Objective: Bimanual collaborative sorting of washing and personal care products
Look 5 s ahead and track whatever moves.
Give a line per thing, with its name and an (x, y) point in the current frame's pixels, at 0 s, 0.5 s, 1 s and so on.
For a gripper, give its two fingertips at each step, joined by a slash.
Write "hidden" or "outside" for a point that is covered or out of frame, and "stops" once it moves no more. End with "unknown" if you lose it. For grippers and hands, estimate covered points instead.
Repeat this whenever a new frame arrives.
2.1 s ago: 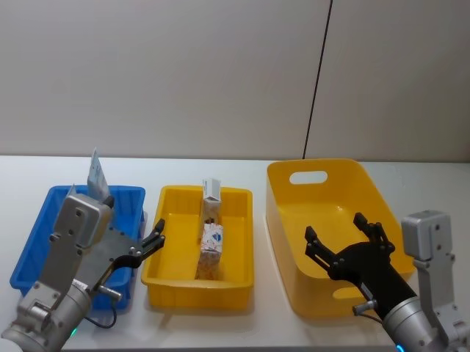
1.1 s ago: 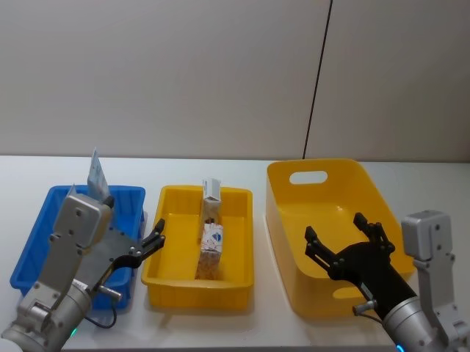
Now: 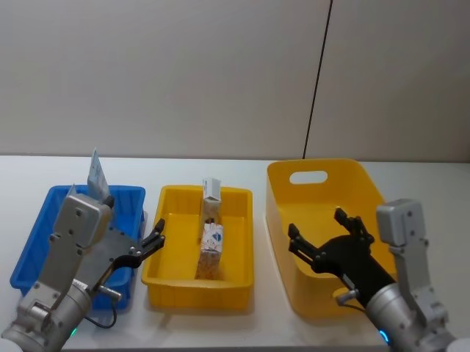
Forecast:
red-patterned white carton: (210, 252) (210, 252) (210, 252) (210, 252) (210, 252) (210, 252) (210, 252) (208, 252) (203, 254) (206, 248) (223, 207)
robot's right gripper: (290, 227)/(335, 211) (256, 217)/(299, 199) (239, 205)/(282, 192) (215, 211)/(259, 203) (198, 222)/(241, 217) (192, 231)/(235, 228) (185, 239)/(227, 236) (179, 239)/(216, 236) (190, 244)/(208, 243) (198, 231)/(211, 230) (213, 187)/(226, 186)

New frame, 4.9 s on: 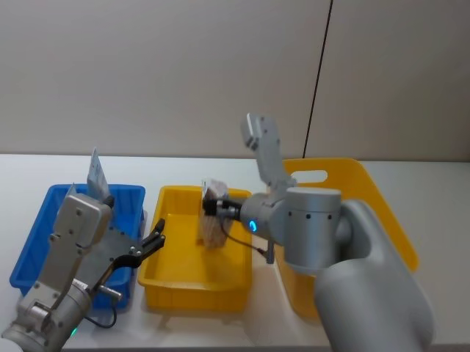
red-patterned white carton: (214, 215) (261, 174) (322, 186) (341, 213) (349, 251) (354, 274) stops
robot's left gripper: (114, 200)/(161, 223) (114, 200)/(161, 223) (114, 200)/(161, 223) (114, 200)/(161, 223) (114, 200)/(161, 223) (114, 200)/(161, 223) (114, 200)/(161, 223) (113, 200)/(161, 223) (102, 200)/(150, 220) (76, 188)/(126, 203) (50, 186)/(102, 198)
robot's right gripper: (208, 198)/(221, 197) (258, 154)/(271, 154) (318, 166)/(332, 166) (342, 190)/(358, 191) (339, 186)/(377, 188) (338, 168)/(386, 166) (330, 157)/(381, 148) (320, 159)/(372, 144) (316, 160)/(369, 144) stops

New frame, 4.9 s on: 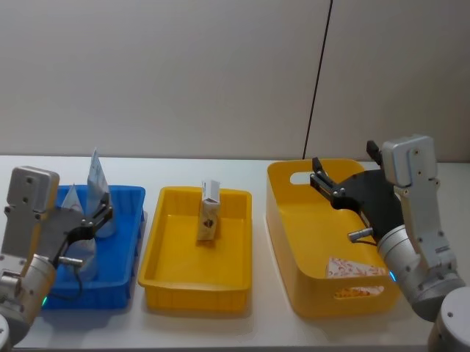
blue and white cleanser tube: (78, 237) (78, 237) (78, 237) (78, 237) (80, 223) (82, 209) (84, 191) (99, 169) (139, 154) (172, 147) (184, 144)
robot's left gripper: (54, 185)/(105, 197) (38, 201)/(89, 209) (43, 215)/(91, 220) (51, 219)/(95, 222) (64, 219)/(90, 221) (69, 205)/(91, 207) (77, 165)/(94, 169) (95, 141)/(109, 145) (139, 127)/(152, 131) (173, 120)/(186, 125) (187, 118)/(199, 123)
robot's right gripper: (315, 161)/(367, 143) (315, 161)/(367, 144) (315, 161)/(367, 143) (315, 161)/(367, 143) (315, 161)/(367, 143) (315, 161)/(367, 143) (315, 161)/(367, 143) (315, 161)/(367, 143) (315, 161)/(367, 143) (310, 162)/(362, 143) (285, 168)/(334, 145)

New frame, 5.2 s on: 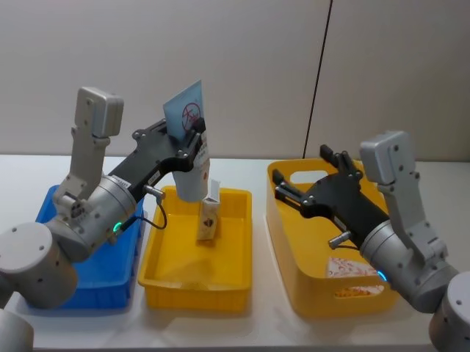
blue and white cleanser tube: (188, 143) (194, 139) (200, 136) (206, 137) (209, 140) (211, 141) (211, 142) (218, 142) (245, 137) (294, 136) (347, 157)
robot's left gripper: (189, 117)/(201, 122) (195, 114)/(207, 119) (202, 110)/(214, 116) (208, 111)/(221, 117) (213, 113)/(225, 119) (214, 113)/(226, 120) (213, 112)/(228, 121) (204, 106)/(240, 126) (199, 105)/(243, 129) stops
robot's right gripper: (274, 173)/(320, 148) (254, 185)/(296, 158) (241, 185)/(280, 157) (231, 175)/(269, 147) (209, 172)/(245, 143) (196, 171)/(226, 147) (194, 166)/(209, 154) (201, 160)/(208, 155) (231, 152)/(238, 148) (282, 149)/(289, 146) (332, 158)/(353, 152)

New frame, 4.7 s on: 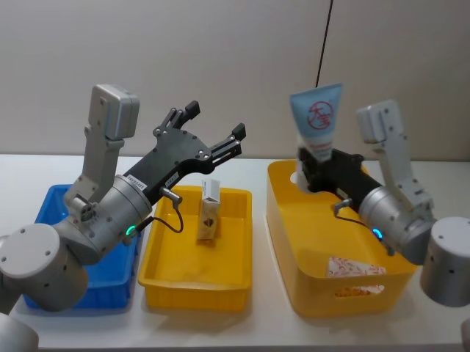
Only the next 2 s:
blue and white cleanser tube: (315, 136) (368, 170) (325, 242) (332, 245) (332, 245)
robot's right gripper: (303, 151)/(311, 147) (351, 164)/(382, 157) (385, 178)/(431, 171) (395, 175)/(441, 168) (397, 172)/(444, 165)

